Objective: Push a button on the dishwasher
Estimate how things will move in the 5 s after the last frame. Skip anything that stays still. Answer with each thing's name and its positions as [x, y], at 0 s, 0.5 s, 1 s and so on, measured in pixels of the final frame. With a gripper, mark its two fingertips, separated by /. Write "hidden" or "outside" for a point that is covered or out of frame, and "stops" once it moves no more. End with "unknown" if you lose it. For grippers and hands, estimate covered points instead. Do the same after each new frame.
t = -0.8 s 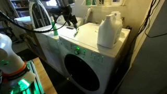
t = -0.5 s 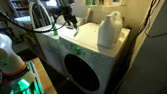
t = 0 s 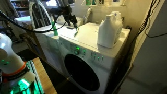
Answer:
gripper: [76, 28]/[70, 26] [76, 28]/[70, 26] [76, 28]/[70, 26] [76, 28]/[70, 26] [76, 28]/[70, 26] [75, 30]/[70, 28] [74, 39]/[68, 36] [73, 46]/[68, 43] [73, 50]/[72, 49] [75, 52]/[74, 52] [76, 53]/[76, 53]

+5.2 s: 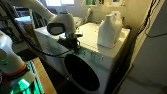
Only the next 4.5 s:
gripper: [77, 53]/[76, 53] [78, 52]/[78, 52] [79, 52]/[78, 52] [77, 50]/[76, 50] [74, 49]/[74, 49] [73, 45]/[72, 45] [67, 40]/[63, 38] [58, 33]/[53, 31] [57, 33]/[52, 31] [57, 33]/[52, 31]

